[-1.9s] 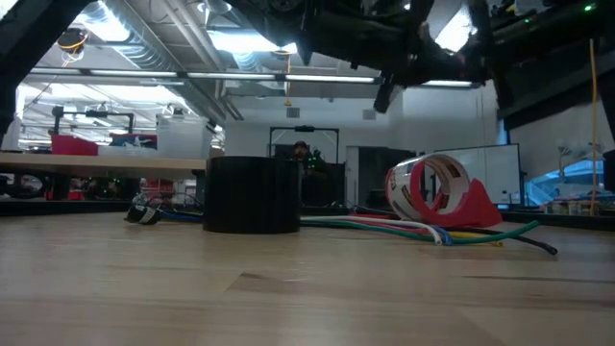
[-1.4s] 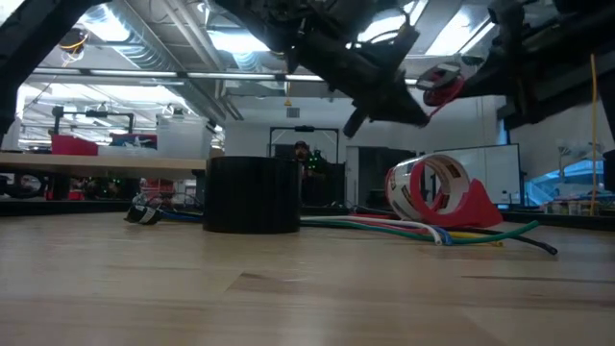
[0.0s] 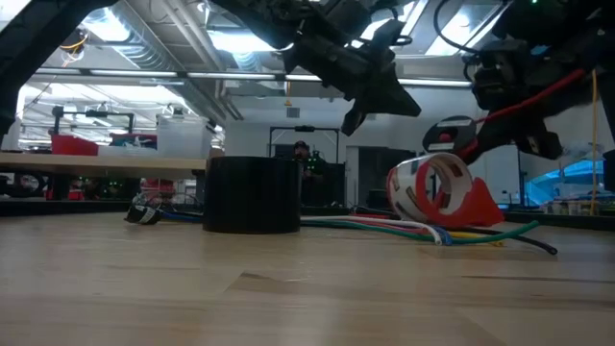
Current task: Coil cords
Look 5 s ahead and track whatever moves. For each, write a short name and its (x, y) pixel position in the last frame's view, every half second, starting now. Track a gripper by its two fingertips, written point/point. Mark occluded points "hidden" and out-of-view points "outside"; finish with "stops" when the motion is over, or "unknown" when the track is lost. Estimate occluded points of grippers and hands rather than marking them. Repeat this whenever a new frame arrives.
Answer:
spool of red wire: (452, 140) (443, 137) (434, 129) (428, 114) (426, 103) (424, 91) (424, 87) (428, 92) (432, 98) (437, 102) (443, 106)
robot's left gripper: (418, 114)/(418, 114) (414, 87)/(414, 85) (443, 63)/(443, 35) (451, 79)/(464, 62) (457, 98)/(472, 81) (458, 92)/(473, 76) (458, 92)/(469, 80) (442, 123)/(442, 122) (400, 140)/(401, 140) (400, 140)/(401, 139) (414, 127)/(415, 127)
robot's right gripper: (478, 151)/(478, 151) (467, 148)/(467, 148) (456, 147)/(456, 147) (440, 122)/(441, 122) (435, 108)/(435, 108) (435, 106)/(435, 107) (428, 97)/(428, 97) (429, 100)/(429, 100) (450, 111)/(450, 111) (462, 115)/(462, 115) (463, 116)/(463, 116)

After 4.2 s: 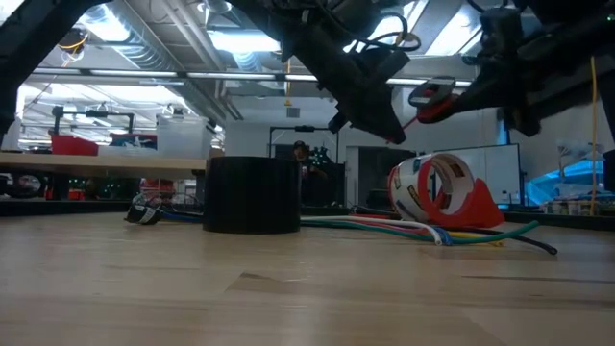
spool of red wire: (433, 100) (439, 104) (445, 107) (449, 108) (449, 103) (445, 95) (445, 93) (445, 92) (443, 89) (445, 82) (443, 82)
robot's left gripper: (400, 141)/(400, 141) (411, 129)/(412, 129) (409, 130)/(410, 129) (420, 118)/(421, 118) (423, 117)/(424, 116) (426, 111)/(427, 110) (425, 108)/(426, 107) (424, 110)/(425, 108) (422, 114)/(427, 105) (435, 91)/(437, 85) (435, 89)/(436, 89)
robot's right gripper: (453, 109)/(453, 109) (463, 116)/(463, 116) (467, 118)/(467, 119) (473, 119)/(473, 119) (470, 114)/(470, 114) (468, 105)/(468, 105) (467, 103)/(467, 104) (467, 103)/(467, 103) (466, 99)/(466, 99) (461, 95)/(461, 96) (460, 98)/(460, 98)

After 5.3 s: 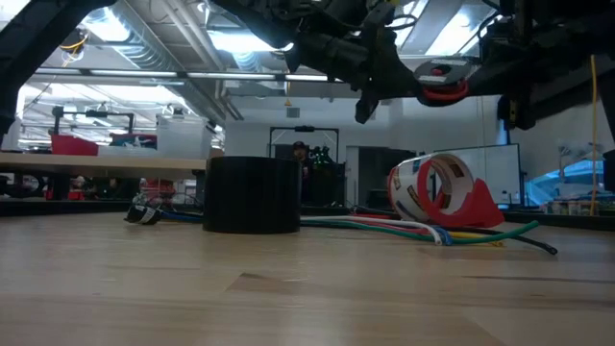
spool of red wire: (442, 82) (445, 77) (449, 86) hidden hidden hidden hidden (235, 37) (229, 29) (248, 22) (252, 34)
robot's left gripper: (429, 93)/(429, 93) (426, 93)/(426, 93) (426, 93)/(426, 93) (416, 85)/(416, 85) (347, 61)/(347, 61) (297, 30)/(297, 30) (256, 6)/(256, 6) (227, 36)/(227, 36) (217, 32)/(217, 32) (239, 32)/(239, 32) (241, 43)/(241, 43)
robot's right gripper: (459, 93)/(459, 94) (461, 69)/(461, 75) (465, 79)/(466, 84) (481, 47)/(480, 53) (516, 24)/(514, 31) stops

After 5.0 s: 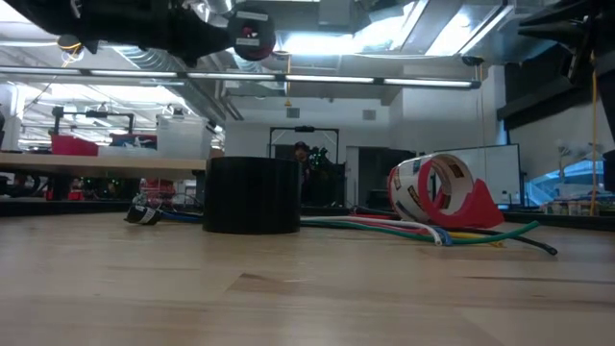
spool of red wire: (252, 34) (249, 48) (247, 55) (268, 118) (292, 150) (299, 169) (295, 185) (292, 201) hidden hidden hidden
robot's left gripper: (241, 43)/(241, 43) (238, 56)/(238, 56) (236, 59)/(236, 59) (253, 132)/(253, 132) (281, 152)/(281, 152) (278, 199)/(278, 198) (275, 206)/(275, 206) (266, 218)/(267, 216) (260, 225)/(264, 222) (256, 232)/(259, 229) (243, 238)/(247, 236)

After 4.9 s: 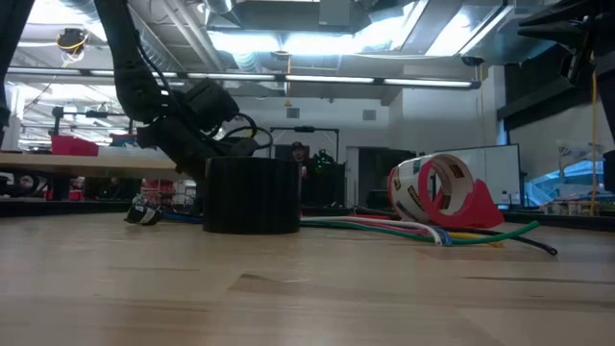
robot's left gripper: (244, 241)/(247, 239) (199, 222)/(201, 220) (189, 185)/(190, 182) (201, 122)/(200, 119) (190, 72)/(188, 68) (177, 78)/(175, 74) (164, 77)/(160, 73) (167, 87)/(164, 84) (169, 102)/(167, 99) stops

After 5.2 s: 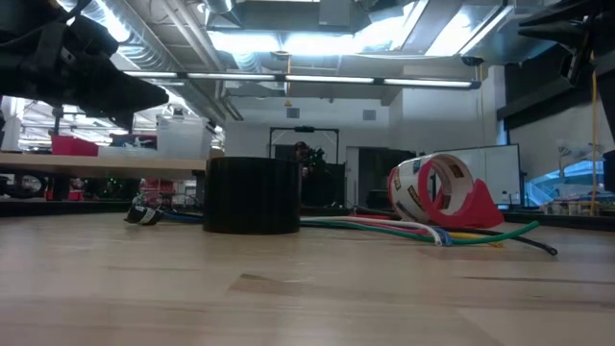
robot's right gripper: (518, 27)/(517, 34) (519, 27)/(518, 33) (511, 51)/(511, 57) (506, 90)/(506, 96) (505, 121)/(506, 126) stops

